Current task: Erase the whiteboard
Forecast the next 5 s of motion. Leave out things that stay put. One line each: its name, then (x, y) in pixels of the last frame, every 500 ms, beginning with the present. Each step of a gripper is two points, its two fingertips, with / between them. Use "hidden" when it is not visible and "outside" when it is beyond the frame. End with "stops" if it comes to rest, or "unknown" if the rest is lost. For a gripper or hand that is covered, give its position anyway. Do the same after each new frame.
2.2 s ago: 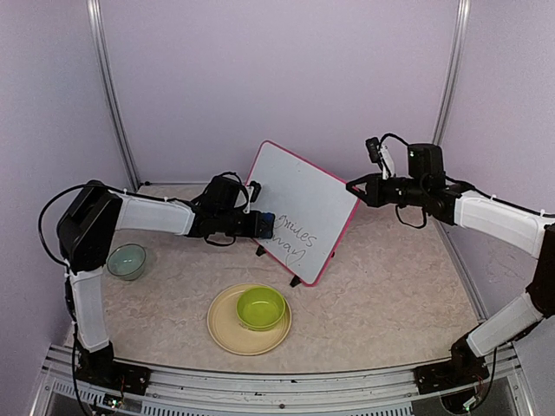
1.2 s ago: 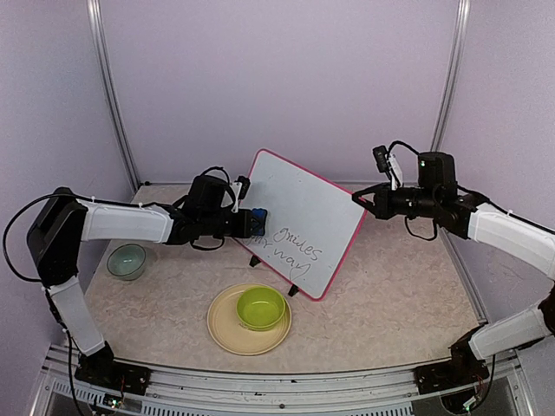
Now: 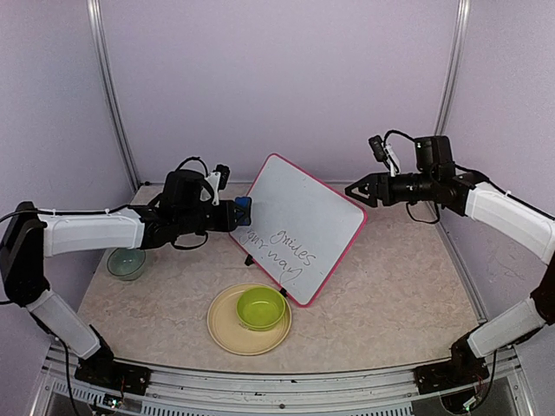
pink-framed whiteboard: (295, 227) (295, 227) (295, 227) (293, 229) (299, 227) (315, 221) (325, 220) stops
blue eraser: (244, 211) (241, 219) (240, 226) (238, 234) (243, 228) (263, 215) (291, 212) (296, 208) (289, 201) (283, 194) (287, 201)
robot's left gripper: (241, 213)/(247, 213) (240, 220)/(245, 220) (237, 226)/(243, 226) (236, 235)/(242, 235) (238, 233)/(244, 233) (256, 221)/(262, 221) (295, 208)/(300, 210) (287, 215)/(292, 216) (269, 204)/(274, 204) (280, 195)/(286, 195) (283, 202)/(289, 203)
robot's right gripper: (347, 191)/(360, 189) (338, 172)/(350, 173) (319, 189)/(328, 190) (316, 196)/(317, 196) (319, 195)/(320, 196) (332, 187)/(333, 187) (350, 191)/(351, 191) stops

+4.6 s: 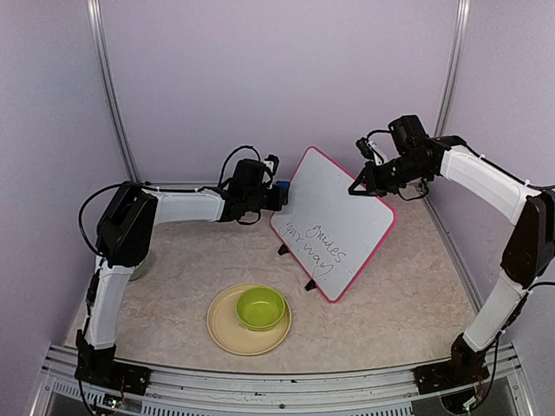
blue eraser: (282, 193) (288, 203) (295, 212) (283, 216) (271, 187) (285, 201) (278, 202) (284, 203) (284, 205) (281, 208) (294, 214)
robot's left gripper: (280, 195)/(286, 195) (284, 202)/(290, 203) (293, 214)/(299, 215) (284, 218)/(290, 219) (267, 186)/(272, 186) (282, 202)/(288, 203) (276, 203)/(282, 204) (287, 206)/(292, 207) (272, 206)/(278, 206) (282, 212)/(288, 213) (292, 215)/(298, 216)

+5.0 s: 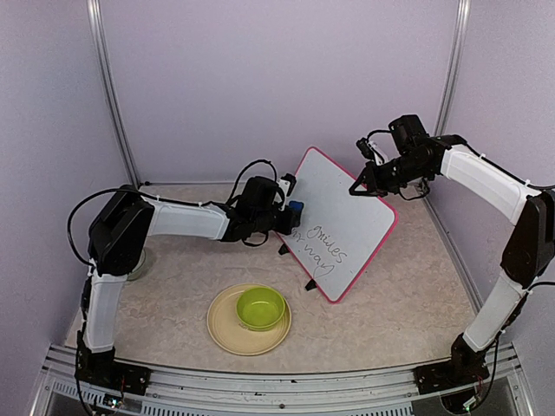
blue eraser: (295, 214) (294, 217) (294, 221) (295, 223) (302, 224) (308, 225) (311, 219) (308, 206) (307, 223) (306, 227) (310, 230)
robot's left gripper: (293, 215)/(299, 217) (305, 225)/(310, 227) (307, 227)/(312, 229) (289, 223)/(295, 225) (301, 227)/(307, 230) (323, 235)/(329, 238) (290, 207)/(296, 209) (308, 212)/(314, 213) (305, 226)/(310, 227) (304, 228)/(309, 229) (309, 228)/(314, 230)

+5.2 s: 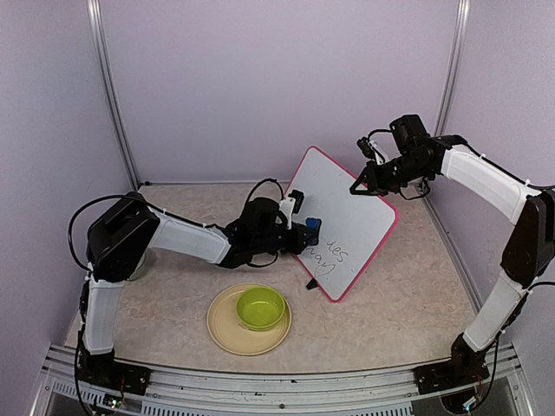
blue eraser: (312, 231) (317, 233) (325, 243) (329, 249) (335, 255) (328, 246) (300, 219) (317, 231) (341, 247) (315, 229) (298, 213)
robot's left gripper: (311, 233)/(316, 235) (314, 235)/(320, 237) (322, 245)/(328, 248) (325, 251)/(331, 254) (332, 257)/(339, 261) (321, 243)/(327, 246) (298, 221)/(304, 223) (314, 234)/(320, 236) (335, 245)/(342, 248) (318, 236)/(324, 239) (299, 218)/(305, 220)

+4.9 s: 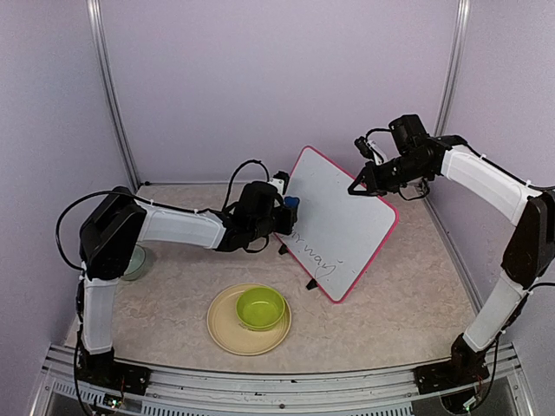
blue eraser: (290, 210) (323, 225) (343, 245) (337, 244) (325, 235) (314, 232) (320, 241) (332, 252) (304, 235) (284, 231) (280, 231)
robot's left gripper: (288, 211)/(294, 212) (318, 226)/(324, 229) (339, 247)/(346, 251) (334, 253)/(340, 256) (327, 241)/(333, 244) (304, 232)/(310, 235) (314, 244)/(321, 247) (326, 251)/(333, 254) (301, 240)/(308, 242) (281, 232)/(288, 234) (277, 233)/(284, 235)
robot's right gripper: (350, 192)/(351, 192) (352, 192)/(353, 193) (351, 192)/(353, 192) (351, 192)/(352, 192) (351, 186)/(352, 186) (352, 186)/(353, 187) (353, 189)/(354, 189) (353, 189)/(354, 189) (351, 189)/(352, 189) (347, 199)/(356, 199) (347, 195)/(365, 195)

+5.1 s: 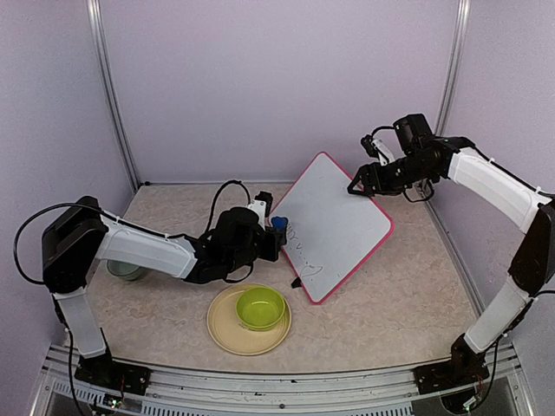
pink-framed whiteboard: (326, 225) (326, 225) (326, 225) (325, 225) (323, 225) (323, 224) (334, 226) (347, 228) (353, 231) (357, 235) (361, 237)
blue eraser: (279, 231) (256, 222) (246, 220) (241, 220) (237, 222) (235, 222) (257, 224) (286, 228) (295, 226) (297, 224) (302, 226)
robot's left gripper: (276, 231)/(283, 232) (254, 224)/(261, 224) (242, 220)/(249, 220) (239, 220)/(246, 220) (234, 224)/(241, 224) (232, 223)/(239, 223) (239, 222)/(246, 223) (279, 226)/(285, 227) (304, 227)/(310, 228) (295, 222)/(301, 222) (302, 230)/(308, 231)
robot's right gripper: (350, 189)/(368, 190) (383, 207)/(404, 209) (379, 230)/(397, 233) (353, 231)/(371, 234) (353, 229)/(356, 229) (353, 229)/(356, 229) (360, 222)/(363, 221) (381, 236)/(384, 234) (384, 239)/(387, 237) (388, 239)/(391, 238) (396, 243)/(399, 242)

